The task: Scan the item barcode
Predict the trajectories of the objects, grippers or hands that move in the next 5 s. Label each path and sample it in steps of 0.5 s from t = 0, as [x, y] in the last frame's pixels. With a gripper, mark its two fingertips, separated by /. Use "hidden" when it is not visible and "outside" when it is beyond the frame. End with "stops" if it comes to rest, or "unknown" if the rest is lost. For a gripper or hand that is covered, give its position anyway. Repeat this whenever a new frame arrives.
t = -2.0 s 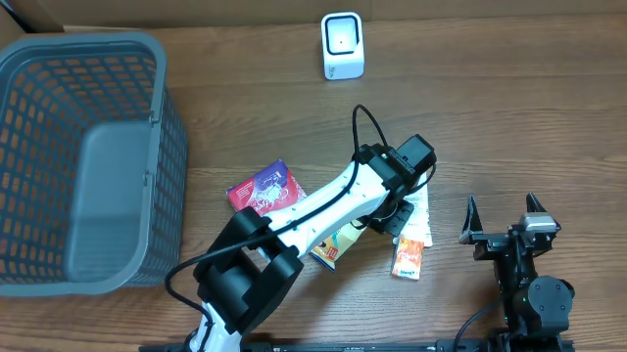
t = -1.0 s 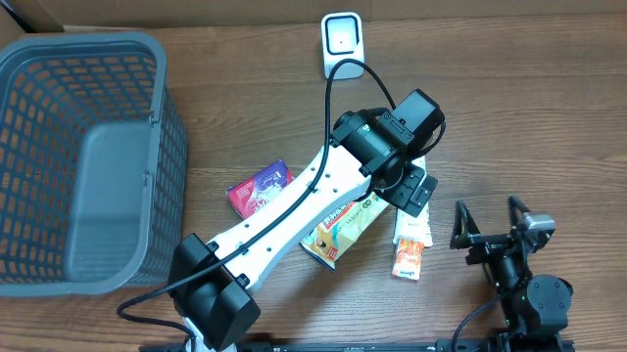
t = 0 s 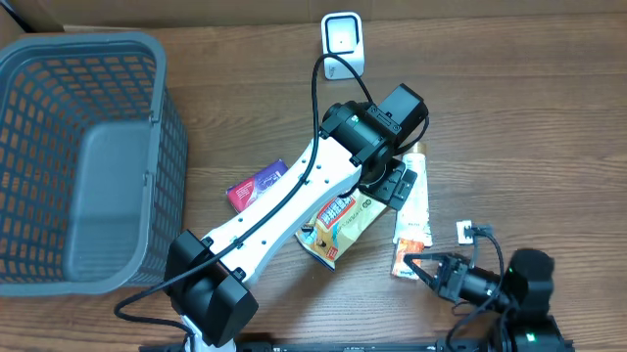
robot's left gripper: [346, 173]/[395, 195] [342, 175]/[390, 196] [340, 177]/[389, 198] [341, 167]/[390, 188] [328, 119]/[385, 140] [287, 95]/[352, 111] [278, 92]/[343, 105] [243, 86]/[310, 91] [191, 92]/[266, 83] stops
robot's right gripper: [404, 260]/[404, 260] [400, 253]/[400, 253] [398, 241]/[398, 241] [400, 237]/[401, 229] [424, 190]/[438, 167] [503, 65]/[570, 16] [423, 138]/[460, 83] [416, 223]/[427, 170] [414, 265]/[409, 212] [412, 263]/[410, 214] [410, 266]/[409, 220]

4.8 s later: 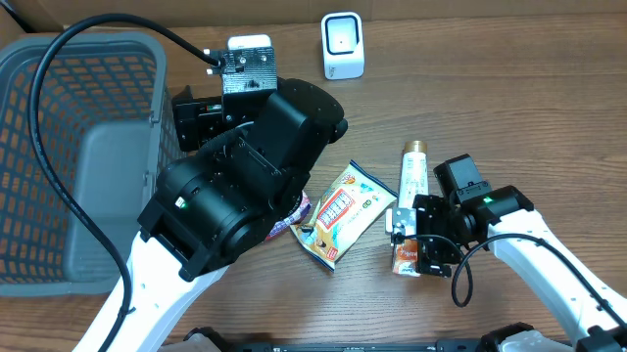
small orange packet: [409, 256] [409, 256] [409, 256] [406, 256] [403, 248] [400, 233] [371, 198] [342, 162] [322, 161] stops
robot's left gripper: [193, 94]/[268, 85] [194, 94]/[269, 85] [194, 94]/[269, 85] [194, 94]/[269, 85] [195, 95]/[270, 87] [235, 105]/[307, 106] [251, 111]/[321, 114] stops
robot's right gripper: [412, 267]/[410, 219] [404, 277]/[402, 231] [403, 281]/[404, 236] [398, 278]/[400, 233] [396, 266]/[400, 230] [387, 236]/[406, 216] [392, 177]/[414, 188] [389, 131]/[403, 164] [393, 81]/[429, 84] [410, 145]/[446, 166] [407, 178]/[445, 195]

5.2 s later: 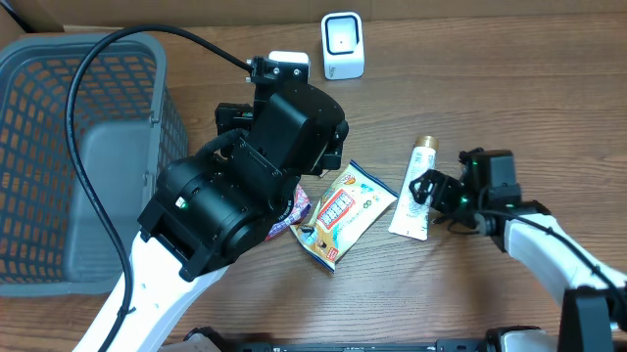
white tube with gold cap: [415, 189] [415, 189] [410, 191] [405, 192] [405, 187] [409, 189] [411, 204] [405, 205] [398, 205] [404, 197] [424, 174]
robot's left gripper: [251, 112]/[322, 115] [251, 112]/[322, 115] [247, 105]/[318, 106] [238, 117]/[309, 120] stops
robot's right gripper: [411, 187]/[445, 204] [403, 178]/[428, 186] [407, 194]/[420, 199] [408, 201]/[410, 202] [412, 195]/[413, 195] [414, 191]/[415, 191] [407, 205]/[423, 211] [403, 199]/[420, 204] [405, 205]/[405, 205] [397, 203]/[398, 203] [425, 174]/[425, 174]

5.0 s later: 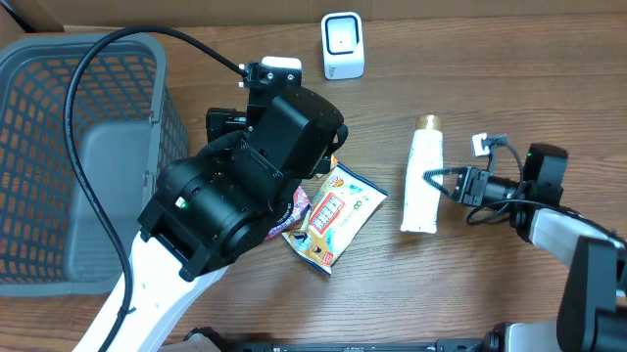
white tube with gold cap: [423, 176] [426, 164] [413, 162] [402, 152] [415, 102] [396, 40] [371, 27] [368, 35] [361, 29] [380, 47] [434, 87]
robot's right gripper: [424, 175]/[424, 175] [434, 164]/[434, 164] [396, 176]/[396, 176] [404, 153]/[404, 153] [413, 98]/[414, 98] [391, 35]/[392, 34] [379, 31]/[379, 30] [367, 38]/[368, 37] [362, 35]/[362, 35] [374, 40]/[374, 39] [440, 33]/[441, 32]

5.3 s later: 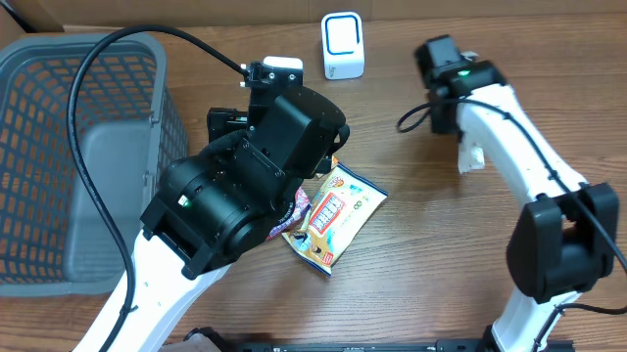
white tube with gold cap: [469, 113] [597, 157] [625, 187] [625, 206] stops
pale yellow snack bag: [334, 218] [334, 218] [334, 218] [334, 218] [334, 218] [334, 218] [346, 215] [365, 209] [385, 203] [379, 211] [373, 218]
robot's right gripper: [473, 121]/[473, 121] [624, 144]/[625, 145] outside outside [421, 131]/[444, 151] [365, 202]/[380, 218] [316, 200]/[340, 213] [333, 197]/[333, 197] [413, 194]/[413, 194] [492, 179]/[492, 179] [376, 225]/[383, 220]

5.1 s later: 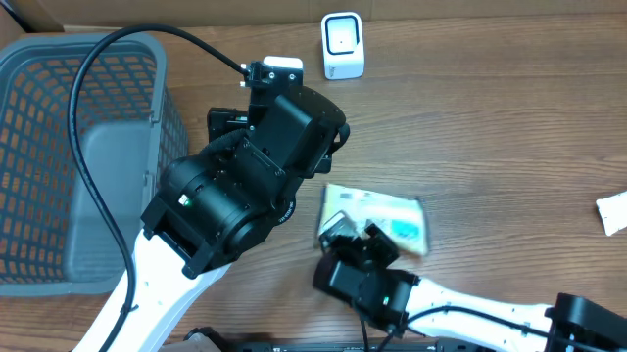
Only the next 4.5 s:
pale yellow snack bag: [372, 220] [366, 224] [359, 228] [358, 230] [363, 235] [364, 236] [364, 236] [356, 235] [346, 236] [347, 242]
robot's right gripper: [348, 244]/[371, 225] [333, 240]/[358, 231] [359, 213]/[359, 213] [358, 240]/[358, 240] [364, 248]/[366, 249] [384, 217]/[419, 226] [405, 226]/[435, 241] [397, 230]/[421, 243] [381, 239]/[388, 243] [387, 247]/[387, 247]

